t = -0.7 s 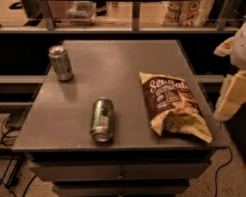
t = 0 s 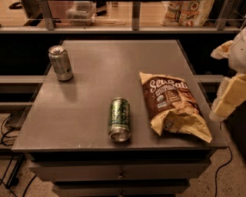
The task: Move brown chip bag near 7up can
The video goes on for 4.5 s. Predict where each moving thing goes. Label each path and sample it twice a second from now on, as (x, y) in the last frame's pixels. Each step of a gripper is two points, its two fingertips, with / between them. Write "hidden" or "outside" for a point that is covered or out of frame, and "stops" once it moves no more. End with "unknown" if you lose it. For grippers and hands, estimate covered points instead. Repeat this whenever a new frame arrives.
brown chip bag: (173, 106) (173, 105) (172, 105) (170, 102) (165, 93) (146, 87) (126, 82) (105, 78) (93, 76) (87, 77)
green soda can: (119, 119) (125, 119) (130, 119) (132, 119) (127, 119) (118, 120) (107, 121) (96, 122) (97, 121) (103, 120)
silver 7up can: (61, 63) (61, 63) (61, 63) (61, 63) (61, 63) (61, 63) (61, 63) (61, 63) (59, 61) (57, 59)
robot gripper: (213, 119)/(212, 55) (198, 120)/(198, 70) (183, 121)/(185, 84) (172, 116)/(174, 93) (167, 102)/(169, 88) (151, 87)/(151, 77) (131, 79)/(130, 71) (110, 72)/(109, 64) (98, 69)/(97, 62) (93, 71)/(91, 56)

